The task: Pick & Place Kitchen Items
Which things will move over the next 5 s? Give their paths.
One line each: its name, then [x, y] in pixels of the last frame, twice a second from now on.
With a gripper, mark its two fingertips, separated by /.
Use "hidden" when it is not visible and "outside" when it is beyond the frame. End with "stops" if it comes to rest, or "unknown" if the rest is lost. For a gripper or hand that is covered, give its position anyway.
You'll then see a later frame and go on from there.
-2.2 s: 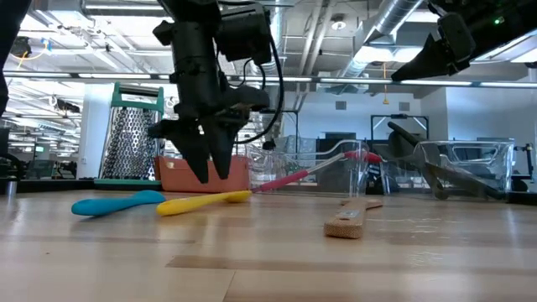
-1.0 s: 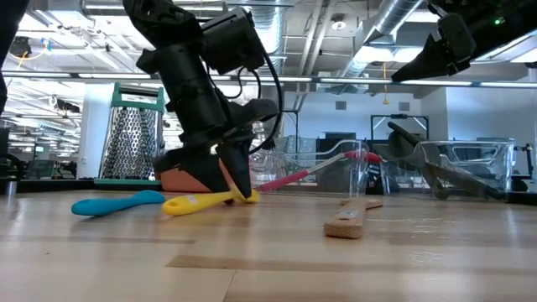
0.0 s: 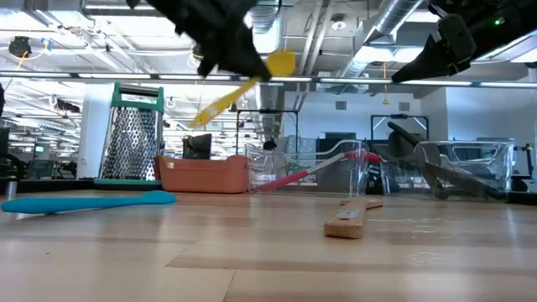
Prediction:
yellow spoon: [246, 87] [264, 57] [273, 50] [277, 41] [278, 37] [276, 40] [271, 45] [270, 43] [269, 47] [270, 47] [276, 45]
robot's left gripper: [268, 81]/[268, 81] [278, 47]/[278, 47] [287, 37]/[287, 37] [294, 19]/[294, 19] [293, 21]/[293, 21] [296, 16]/[296, 16] [288, 16]/[288, 16] [288, 16]/[288, 16] [285, 29]/[285, 29] [283, 29]/[283, 28] [278, 25]/[280, 18]
robot's right gripper: [393, 78]/[393, 78] [393, 78]/[393, 78] [393, 78]/[393, 78] [393, 77]/[393, 77] [390, 76]/[390, 76] [332, 60]/[332, 60] [295, 61]/[295, 61] [258, 54]/[266, 61] [258, 55]/[260, 57] [259, 55]/[260, 55] [267, 50]/[267, 51]

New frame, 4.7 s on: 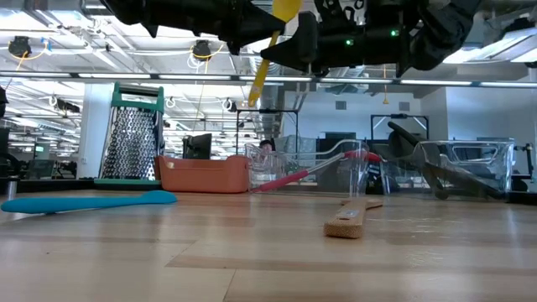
yellow spoon: [272, 45] [279, 45] [311, 93] [319, 119] [318, 152] [316, 157] [295, 184] stops
robot's left gripper: [282, 32]/[283, 30] outside outside [206, 16]/[205, 9] [205, 27]/[204, 20] [205, 27]/[204, 20] [205, 27]/[204, 21] [200, 40]/[199, 34] [199, 41]/[199, 33] [200, 39]/[198, 31] [201, 37]/[200, 28]
robot's right gripper: [262, 53]/[263, 54] [272, 50]/[272, 51] [305, 104]/[306, 104] [325, 132]/[326, 133] [317, 161]/[318, 161] [317, 162]/[318, 162] [310, 142]/[314, 144] [325, 123]/[325, 123] [317, 42]/[317, 42] [342, 35]/[342, 35] [371, 28]/[371, 28]

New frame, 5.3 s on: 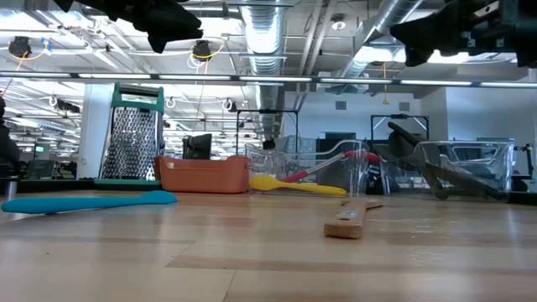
blue spoon: [89, 202] [89, 202] [89, 202] [89, 202] [89, 202] [89, 202] [89, 202] [87, 202] [88, 202] [112, 202] [123, 201]
robot's left gripper: [201, 35]/[200, 27] [203, 31]/[202, 23] outside [205, 16]/[205, 16] [128, 97]/[128, 97] [68, 126]/[68, 126] [68, 134]/[73, 132] [72, 195]/[89, 191] [81, 217]/[96, 216] [108, 213]/[109, 213] [112, 212]/[113, 212]
robot's right gripper: [390, 31]/[390, 31] [404, 39]/[404, 39] [409, 31]/[409, 31] [409, 31]/[409, 31] [405, 38]/[405, 38] [404, 40]/[404, 40] [404, 40]/[404, 40] [404, 40]/[404, 40] [401, 44]/[401, 44] stops

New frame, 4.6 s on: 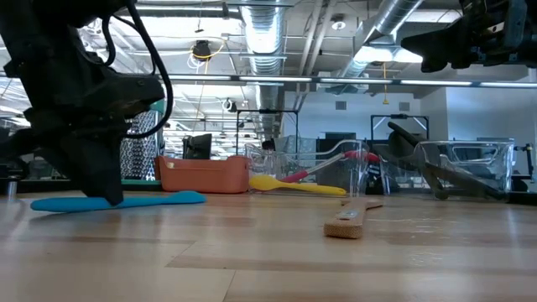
blue spoon: [118, 201] [124, 201] [144, 198] [150, 199] [147, 198] [147, 198] [147, 198] [145, 190] stops
robot's left gripper: [108, 213]/[109, 213] [113, 211]/[113, 211] [142, 186]/[142, 186] [138, 194]/[138, 194] [131, 178]/[131, 178] [85, 178]/[85, 178] [75, 189]/[75, 189] [77, 201]/[77, 201] stops
robot's right gripper: [401, 44]/[401, 44] [401, 43]/[401, 43] [386, 49]/[386, 49] [332, 78]/[332, 78] [305, 108]/[305, 108] [272, 131]/[272, 131] [263, 143]/[263, 143] [263, 143]/[263, 143] [258, 131]/[258, 132] [243, 123]/[251, 143] [207, 164]/[218, 185]

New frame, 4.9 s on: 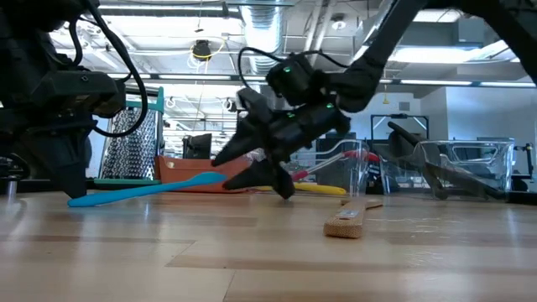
blue spoon: [147, 190] [142, 180] [139, 171] [139, 168] [138, 167] [138, 165] [138, 163] [143, 159] [150, 152] [176, 134] [223, 94]
robot's left gripper: [80, 202]/[80, 202] [79, 202]/[79, 202] [80, 202]/[80, 202] [96, 178]/[96, 178] [111, 166]/[113, 164] [136, 173]/[148, 163] [143, 198]/[151, 189] [148, 193]/[149, 192] [152, 191]/[152, 190] [177, 167]/[178, 166] [232, 118]/[233, 118]
robot's right gripper: [215, 165]/[226, 186] [195, 149]/[202, 164] [188, 135]/[188, 136] [189, 137]/[189, 138] [189, 136]/[190, 136] [189, 134]/[189, 135] [187, 128]/[187, 128] [187, 126]/[187, 126] [199, 105]/[199, 118] [252, 58]/[247, 72] [300, 60]/[300, 60]

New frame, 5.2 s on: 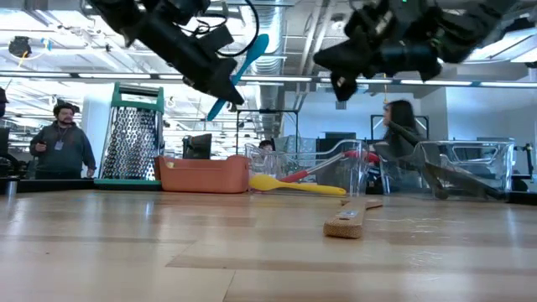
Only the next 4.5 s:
blue spoon: [239, 76] [286, 90] [300, 111] [300, 133] [303, 184] stops
robot's left gripper: [239, 102]/[240, 102] [279, 114]/[280, 114] [297, 132]/[298, 132] [298, 144]/[300, 145] [297, 140]/[301, 145] [300, 124]/[302, 126] [243, 93]/[243, 93] [219, 75]/[219, 75] [216, 58]/[216, 58] [215, 53]/[215, 53]
robot's right gripper: [313, 58]/[313, 58] [342, 29]/[342, 29] [347, 27]/[347, 27] [347, 27]/[347, 27] [347, 27]/[347, 27] [347, 27]/[347, 27] [346, 77]/[346, 77] [378, 143]/[378, 143] [373, 190]/[373, 190] [391, 213]/[391, 213]

